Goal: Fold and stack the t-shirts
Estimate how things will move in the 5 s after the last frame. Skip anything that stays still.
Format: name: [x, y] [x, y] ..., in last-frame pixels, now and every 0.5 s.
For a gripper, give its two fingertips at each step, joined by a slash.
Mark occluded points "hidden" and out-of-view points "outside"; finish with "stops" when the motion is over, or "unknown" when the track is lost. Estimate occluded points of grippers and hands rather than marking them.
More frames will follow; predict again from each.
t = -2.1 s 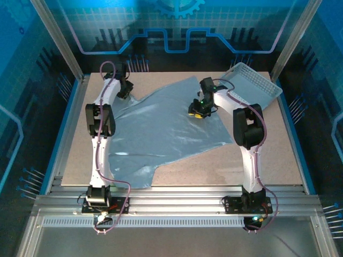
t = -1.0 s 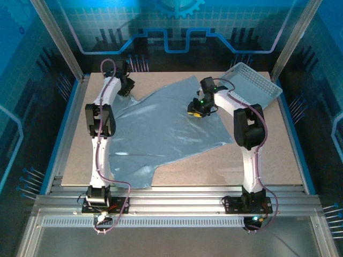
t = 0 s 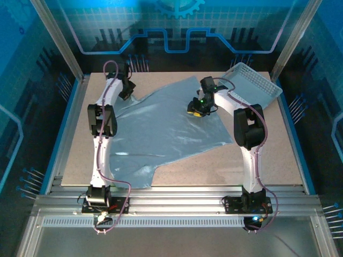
light blue t-shirt: [159, 129] [159, 128] [158, 128] [158, 128] [158, 127] [158, 123] [159, 118] [160, 115] stops
robot's left gripper: [129, 94]/[129, 94] [135, 85]/[135, 85] [138, 85]/[146, 83] [118, 95]/[121, 92] [106, 102]/[107, 101] [117, 111]/[120, 105] [128, 122]/[131, 116] [136, 100]/[140, 93] [108, 144]/[114, 133] [105, 163]/[109, 153] [105, 155]/[106, 153]
robot's right gripper: [189, 112]/[194, 114] [188, 112]/[194, 114] [188, 112]/[193, 114] [189, 104]/[194, 107] [190, 105]/[196, 108] [188, 106]/[193, 109] [190, 114]/[195, 116] [198, 106]/[204, 110] [201, 107]/[208, 111] [207, 130]/[215, 134] [212, 133]/[220, 137]

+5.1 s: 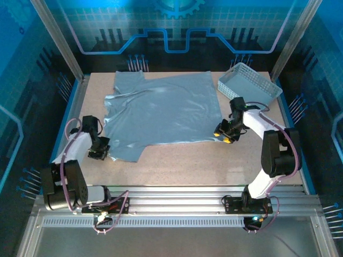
robot's left gripper: [106, 154]/[107, 153] [110, 161]/[110, 161] [110, 163]/[110, 162] [114, 169]/[114, 169] [121, 122]/[121, 122] [116, 111]/[116, 111] [110, 107]/[110, 107] [108, 103]/[108, 103] [106, 104]/[113, 98] [93, 133]/[97, 127] [104, 142]/[107, 136]
robot's right gripper: [216, 135]/[223, 140] [221, 138]/[227, 143] [224, 140]/[224, 140] [229, 150]/[229, 150] [226, 131]/[227, 131] [223, 120]/[224, 121] [222, 115]/[222, 115] [221, 112]/[222, 112] [217, 110]/[222, 113] [213, 118]/[221, 122] [215, 127]/[223, 132]

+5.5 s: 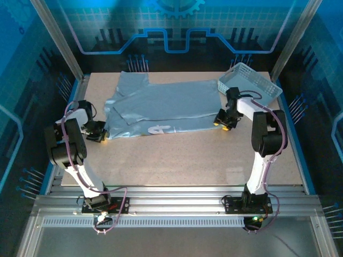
light blue t-shirt: [162, 107] [162, 113] [164, 119] [166, 125] stops
robot's left gripper: [105, 138]/[105, 138] [102, 138]/[102, 138] [104, 156]/[104, 155] [113, 139]/[116, 132] [131, 146]/[135, 140] [136, 130]/[136, 130] [147, 118]/[147, 118] [149, 119]/[151, 118] [131, 130]/[136, 127] [171, 140]/[175, 138] [187, 140]/[190, 139]
robot's right gripper: [216, 125]/[223, 128] [223, 129]/[223, 129] [230, 151]/[230, 151] [226, 139]/[234, 143] [219, 136]/[227, 141] [213, 129]/[220, 134] [211, 125]/[218, 130] [211, 127]/[218, 132] [218, 134]/[226, 141] [216, 131]/[223, 140] [217, 124]/[221, 131]

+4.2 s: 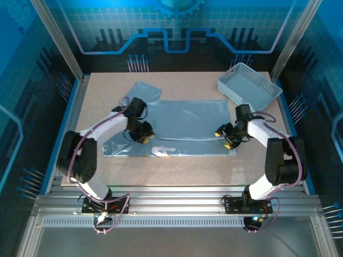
robot's left gripper: [148, 140]/[152, 138] [180, 136]/[183, 135] [186, 143]/[187, 142] [180, 132]/[181, 131] [141, 130]/[144, 127] [108, 147]/[114, 143] [111, 142]/[113, 141] [109, 145]/[114, 141] [113, 144]/[113, 144] [109, 138]/[109, 138] [109, 136]/[115, 133]
robot's right gripper: [217, 136]/[225, 144] [216, 127]/[222, 135] [218, 125]/[222, 131] [220, 123]/[223, 128] [200, 132]/[203, 134] [200, 139]/[204, 140] [200, 139]/[204, 141] [202, 141]/[206, 143] [202, 142]/[206, 144] [203, 144]/[207, 145] [206, 136]/[211, 138]

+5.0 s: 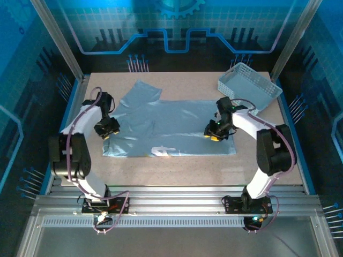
light blue t-shirt: [166, 125] [166, 125] [164, 132] [163, 137] [162, 139] [162, 139] [162, 139] [162, 139] [162, 139] [162, 139] [162, 143]
robot's left gripper: [108, 137]/[114, 134] [113, 150]/[115, 148] [109, 159]/[110, 157] [100, 146]/[103, 141] [130, 96]/[136, 91] [133, 92]/[140, 87] [131, 92]/[138, 87] [132, 94]/[137, 91] [136, 93]/[136, 93] [133, 88]/[133, 88] [124, 100]/[124, 100]
robot's right gripper: [206, 136]/[211, 139] [214, 141]/[219, 144] [213, 152]/[218, 155] [212, 143]/[220, 147] [219, 112]/[226, 115] [222, 113]/[227, 115] [224, 115]/[225, 115] [224, 116]/[224, 116] [223, 116]/[223, 116] [222, 112]/[223, 112] [224, 117]/[224, 117]

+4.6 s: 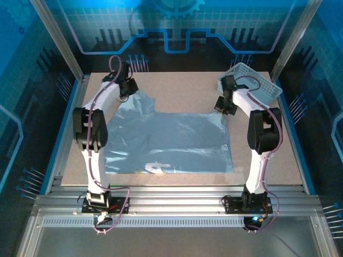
light blue t-shirt: [162, 139] [163, 144] [163, 149] [163, 152] [163, 153] [163, 153] [163, 153] [163, 153] [163, 153] [163, 153] [168, 150]
robot's left gripper: [132, 91]/[132, 91] [118, 103]/[118, 103] [103, 133]/[103, 133] [99, 144]/[99, 144] [100, 157]/[100, 157] [102, 161]/[102, 161] [107, 158]/[112, 152] [145, 140]/[150, 136] [161, 141]/[165, 140] [148, 142]/[151, 140] [143, 143]/[146, 141]
robot's right gripper: [222, 112]/[222, 112] [225, 119]/[225, 119] [230, 132]/[230, 132] [230, 135]/[231, 135] [230, 141]/[235, 143] [227, 138]/[233, 141] [221, 144]/[231, 149] [225, 154]/[232, 157] [228, 152]/[232, 154] [221, 152]/[223, 153] [209, 142]/[213, 143]

